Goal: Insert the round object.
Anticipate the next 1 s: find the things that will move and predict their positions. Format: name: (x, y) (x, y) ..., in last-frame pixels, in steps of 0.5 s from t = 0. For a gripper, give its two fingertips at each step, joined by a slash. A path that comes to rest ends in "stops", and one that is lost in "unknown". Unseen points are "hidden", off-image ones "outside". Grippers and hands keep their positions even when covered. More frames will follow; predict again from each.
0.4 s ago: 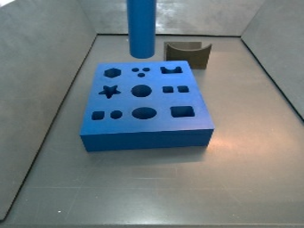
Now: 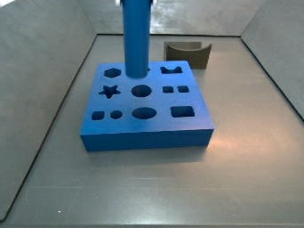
blue cylindrical peg: (137, 35) (135, 49) (137, 52)
robot gripper: (119, 6)/(153, 6) (120, 36)/(152, 37) (123, 40)/(152, 40)

